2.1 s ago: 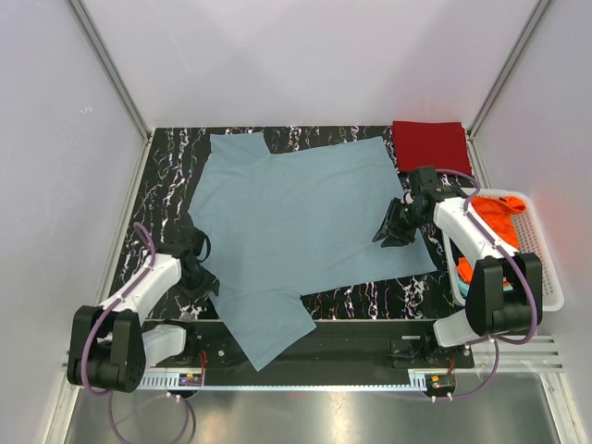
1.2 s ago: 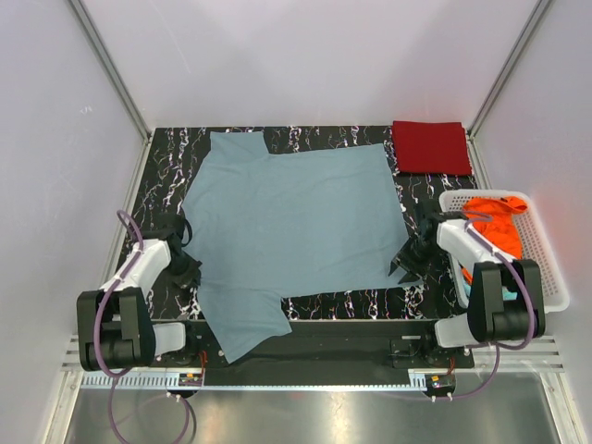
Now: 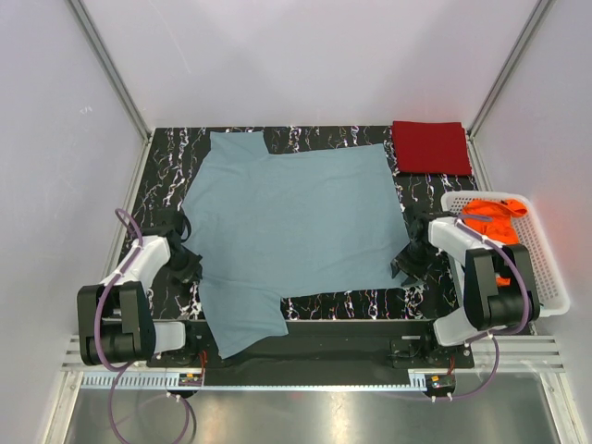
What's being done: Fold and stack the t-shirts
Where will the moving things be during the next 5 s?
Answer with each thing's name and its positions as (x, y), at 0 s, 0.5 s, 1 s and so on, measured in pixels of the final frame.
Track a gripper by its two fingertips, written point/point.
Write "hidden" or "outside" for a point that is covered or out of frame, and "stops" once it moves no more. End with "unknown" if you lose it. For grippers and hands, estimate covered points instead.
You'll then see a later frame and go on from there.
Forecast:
grey-blue t-shirt: (284, 229) (284, 229) (283, 229) (279, 231) (278, 232) (278, 232) (277, 230) (277, 220) (277, 207) (278, 202) (278, 201)
robot's left gripper: (199, 278)/(199, 278) (196, 276)/(196, 276) (194, 277)/(194, 277) (182, 281)/(182, 281) (185, 284)/(185, 284) (186, 284)/(186, 284) (187, 280)/(187, 280) (184, 248)/(184, 248) (185, 225)/(185, 225) stops
robot's right gripper: (396, 277)/(403, 284) (398, 279)/(400, 281) (394, 277)/(407, 285) (381, 277)/(398, 287) (388, 287)/(396, 292) (391, 288)/(391, 288) (392, 282)/(392, 282) (385, 249)/(385, 249) (391, 232)/(391, 232) (387, 224)/(387, 224) (385, 221)/(385, 221)

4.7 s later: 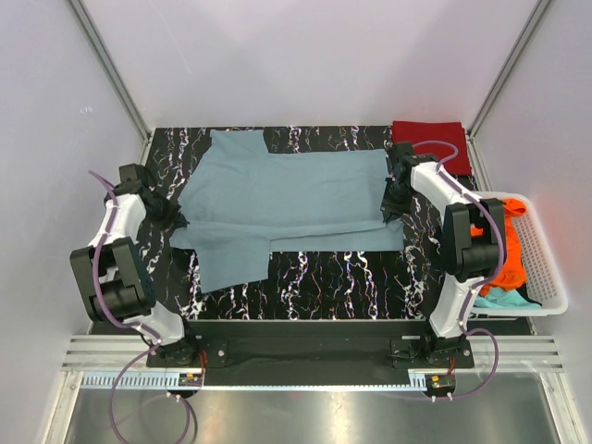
robot's left gripper: (186, 223)/(186, 223) (187, 224)/(187, 224) (188, 222)/(188, 222) (189, 222)/(189, 222) (189, 221)/(189, 221) (163, 203)/(171, 192) (187, 247)/(195, 238) (197, 286)/(205, 275) (206, 287)/(209, 282) (211, 278)/(211, 278) (207, 227)/(207, 227)
robot's right gripper: (386, 221)/(386, 221) (385, 220)/(385, 220) (386, 217)/(386, 217) (386, 219)/(386, 219) (385, 216)/(385, 216) (383, 199)/(396, 203) (307, 234)/(324, 237) (281, 252)/(298, 256) (327, 233)/(343, 242) (365, 230)/(375, 236) (379, 225)/(383, 226)

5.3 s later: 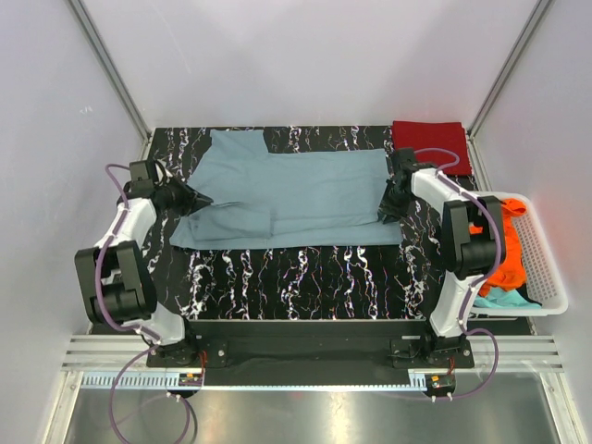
robot's left gripper: (211, 200)/(211, 200) (215, 159)/(215, 159) (222, 162)/(222, 162) (215, 161)/(215, 161) (183, 183)/(197, 172) (194, 219)/(196, 217) (186, 239)/(187, 237) (184, 241)/(186, 239) (194, 239)/(195, 238) (187, 244)/(188, 244) (189, 217)/(195, 212)
robot's right gripper: (380, 220)/(384, 222) (380, 216)/(384, 218) (379, 209)/(388, 212) (384, 206)/(393, 210) (378, 211)/(392, 217) (381, 222)/(386, 224) (384, 235)/(388, 237) (380, 226)/(391, 231) (318, 242)/(318, 242) (342, 251)/(342, 251) (300, 201)/(311, 204)

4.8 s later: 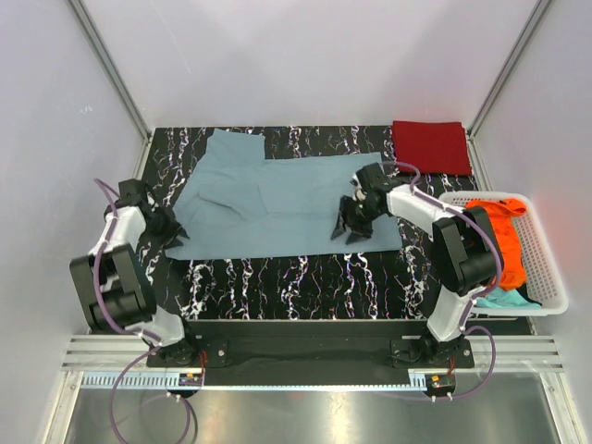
robot's left gripper: (183, 243)/(188, 237) (197, 214)/(202, 209) (202, 225)/(206, 220) (201, 230)/(205, 225) (201, 233)/(205, 228) (193, 237)/(197, 232) stops
robot's right gripper: (332, 239)/(345, 243) (277, 179)/(285, 181) (257, 181)/(262, 183) (255, 188)/(260, 190) (253, 186)/(257, 188) (256, 188)/(256, 188) (259, 183)/(259, 183) (263, 181)/(263, 181) (270, 184)/(270, 184) (275, 186)/(275, 186) (278, 187)/(278, 187)

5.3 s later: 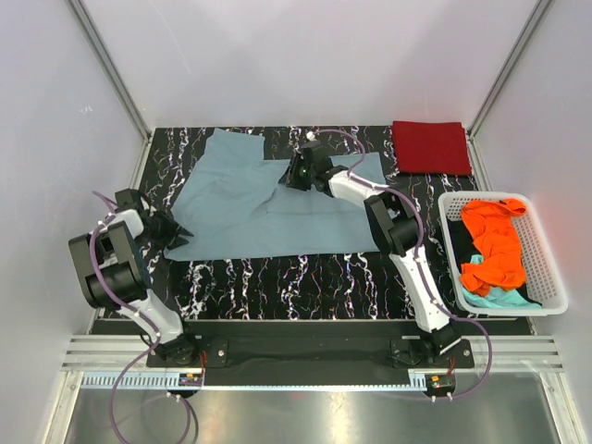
grey-blue t-shirt: (279, 202) (279, 202) (281, 207) (282, 223) (280, 232) stops
robot's left gripper: (188, 240)/(192, 234) (195, 223)/(200, 218) (194, 234)/(199, 229) (191, 257)/(196, 250) (192, 207)/(202, 200) (209, 200)/(215, 197) (217, 200)/(223, 196) (219, 203)/(225, 199) (220, 203)/(227, 198) (221, 202)/(226, 199) (224, 200)/(224, 200)
robot's right gripper: (281, 183)/(287, 185) (297, 196)/(311, 197) (351, 234)/(368, 237) (366, 263)/(382, 268) (342, 222)/(356, 228) (292, 203)/(298, 207) (282, 212)/(287, 216) (277, 215)/(283, 220) (274, 218)/(283, 224) (271, 215)/(279, 221) (270, 213)/(274, 216)

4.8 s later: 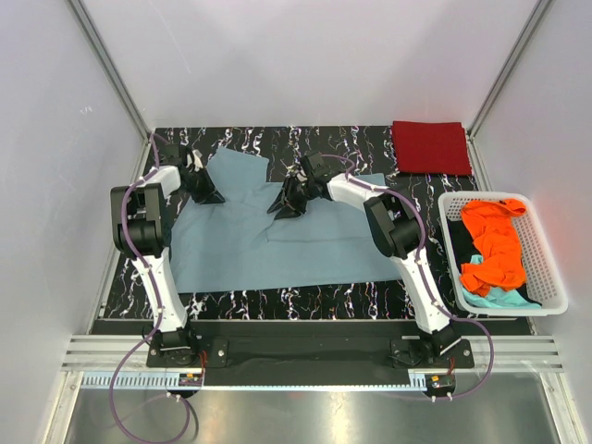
robot's left gripper: (224, 200)/(224, 200) (224, 200)/(224, 200) (223, 197)/(223, 197) (224, 187)/(224, 187) (223, 189)/(223, 189) (221, 187)/(221, 187) (223, 187)/(223, 187) (219, 187)/(223, 185) (206, 204)/(216, 198) (193, 251)/(202, 242) (186, 269)/(195, 259)
robot's right gripper: (269, 213)/(275, 218) (271, 213)/(273, 215) (274, 216)/(274, 216) (276, 214)/(276, 214) (276, 213)/(276, 213) (271, 204)/(271, 204) (274, 208)/(274, 208) (276, 205)/(280, 207) (290, 196)/(305, 200) (335, 249)/(354, 250) (352, 263)/(376, 264)

